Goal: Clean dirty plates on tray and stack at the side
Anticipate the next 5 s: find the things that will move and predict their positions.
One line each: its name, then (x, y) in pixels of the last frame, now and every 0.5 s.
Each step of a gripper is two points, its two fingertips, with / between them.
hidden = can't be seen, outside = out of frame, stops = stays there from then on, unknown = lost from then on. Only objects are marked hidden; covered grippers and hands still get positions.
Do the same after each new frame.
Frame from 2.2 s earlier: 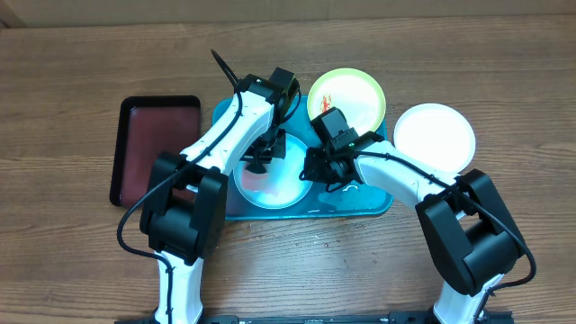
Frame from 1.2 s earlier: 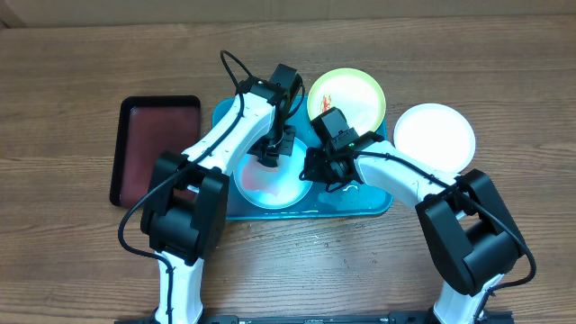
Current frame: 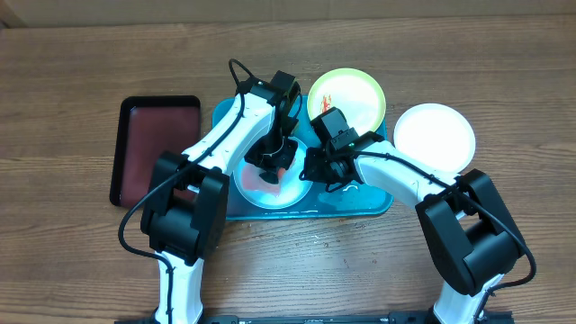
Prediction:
light blue plate: (274, 171) (274, 171) (274, 175) (278, 169) (283, 164) (288, 158) (302, 149) (314, 136) (309, 142) (305, 153) (367, 132)
pink and green sponge: (273, 172) (258, 163) (254, 175) (249, 151) (244, 128) (239, 104) (239, 105) (240, 105) (241, 106) (243, 109) (248, 111)
robot's left gripper: (275, 172)/(275, 172) (259, 160)/(260, 160) (254, 174)/(255, 174) (288, 171)/(288, 171) (252, 97)/(252, 96) (240, 105)/(240, 105) (240, 105)/(240, 105) (240, 107)/(240, 107) (241, 107)/(241, 107) (243, 109)/(243, 109) (250, 111)/(250, 111)
robot's right gripper: (313, 173)/(314, 173) (313, 173)/(314, 173) (313, 173)/(314, 173) (313, 173)/(314, 173) (313, 175)/(314, 175) (334, 163)/(334, 163) (347, 162)/(348, 162) (356, 147)/(357, 147) (355, 146)/(355, 146) (350, 162)/(350, 162) (387, 149)/(387, 149)

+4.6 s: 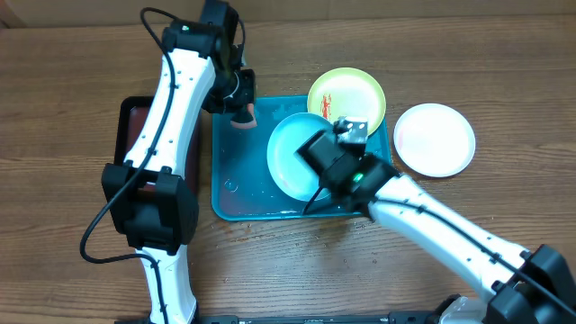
light blue plate: (305, 157) (382, 126) (446, 125) (438, 134) (434, 140) stops
yellow plate: (347, 104) (347, 104) (347, 104) (347, 104) (347, 104) (347, 104) (339, 113) (322, 135) (304, 156) (294, 165) (290, 164)
robot's right gripper: (349, 161)/(349, 161) (406, 146)/(406, 146) (475, 156)/(475, 156) (478, 159)/(479, 161) (455, 158)/(465, 168) (420, 124)/(435, 132) (376, 126)/(386, 131) (372, 139)/(374, 141) (349, 165)/(349, 165) (328, 157)/(342, 158) (320, 154)/(337, 150)

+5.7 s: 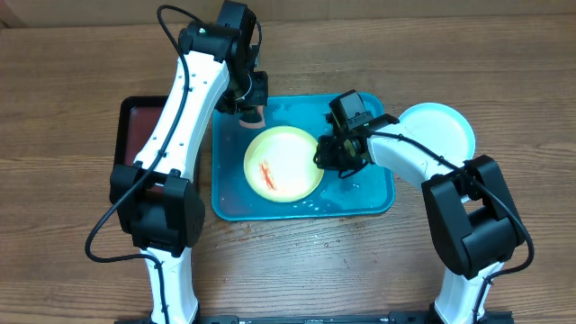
yellow plate: (284, 164) (292, 152) (292, 152) (292, 153) (292, 153) (291, 155) (291, 156) (289, 157) (280, 166) stops
pink and green sponge: (253, 111) (265, 130) (267, 144) (279, 144) (291, 145) (265, 146) (291, 163) (264, 142) (257, 163) (266, 168) (283, 171)
robot's left gripper: (254, 109)/(254, 109) (266, 130)/(267, 130) (268, 144)/(269, 144) (274, 159)/(274, 159) (286, 144)/(286, 144) (259, 150)/(259, 150) (289, 165)/(289, 165) (257, 143)/(257, 143) (259, 167)/(259, 167) (264, 170)/(264, 170) (288, 176)/(288, 176)

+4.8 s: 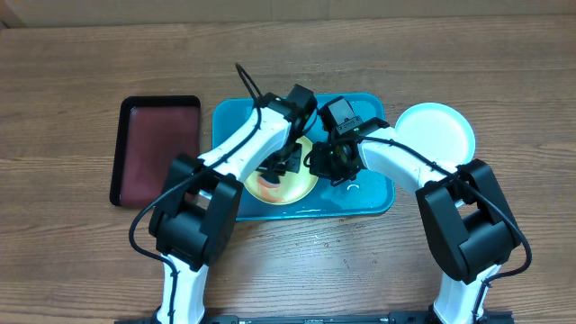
pink and green sponge: (272, 171) (292, 155) (261, 157) (260, 163) (259, 168) (276, 167) (276, 162) (255, 154) (265, 139) (260, 118) (249, 112)
robot's left gripper: (276, 172)/(276, 172) (291, 154)/(291, 154) (257, 160)/(257, 160) (298, 174)/(298, 174) (258, 159)/(258, 159) (283, 183)/(284, 183) (265, 155)/(265, 155) (239, 163)/(239, 163) (250, 129)/(250, 129) (246, 118)/(247, 118) (245, 115)/(245, 115)

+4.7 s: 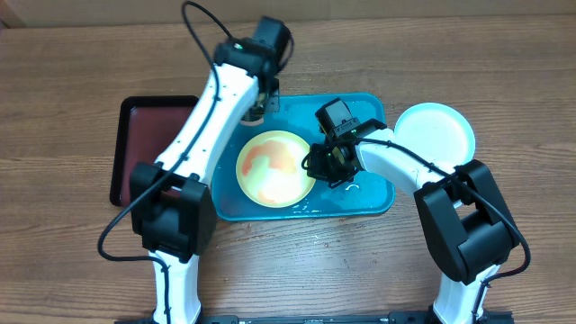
yellow plate: (275, 169) (287, 176) (307, 162) (321, 151) (329, 140) (320, 126) (318, 125) (314, 149) (338, 134) (410, 113) (437, 126)
pink and green sponge: (254, 106) (247, 116) stops
robot's right gripper: (315, 175)/(315, 175) (328, 180)/(328, 180) (350, 161)/(350, 161) (366, 155)/(366, 155) (366, 145)/(366, 145) (354, 136)/(354, 136) (353, 136)/(353, 136) (358, 154)/(359, 154) (367, 146)/(367, 146) (448, 137)/(448, 137) (474, 153)/(474, 153)

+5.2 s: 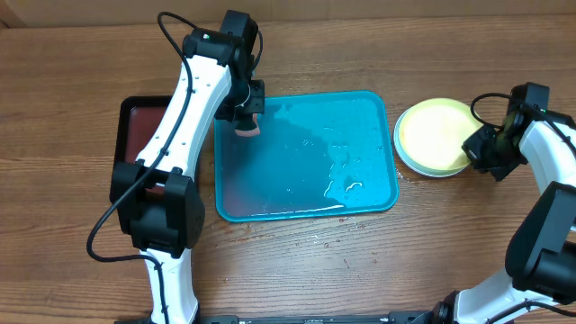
pink and green sponge: (248, 117) (205, 118) (178, 128) (167, 150) stops
robot's left gripper: (246, 117)/(246, 117) (205, 118)/(205, 118) (161, 123)/(161, 123) (166, 154)/(166, 154) (145, 150)/(177, 149) (102, 61)/(160, 57) (109, 61)/(165, 55) stops
robot's right gripper: (469, 162)/(470, 162) (449, 159)/(463, 172) (427, 133)/(452, 148) (391, 136)/(417, 145) (395, 136)/(420, 143) (409, 102)/(455, 112) (454, 129)/(509, 139) (467, 144)/(522, 163) (477, 119)/(529, 138) (455, 161)/(498, 169) (436, 174)/(476, 180)

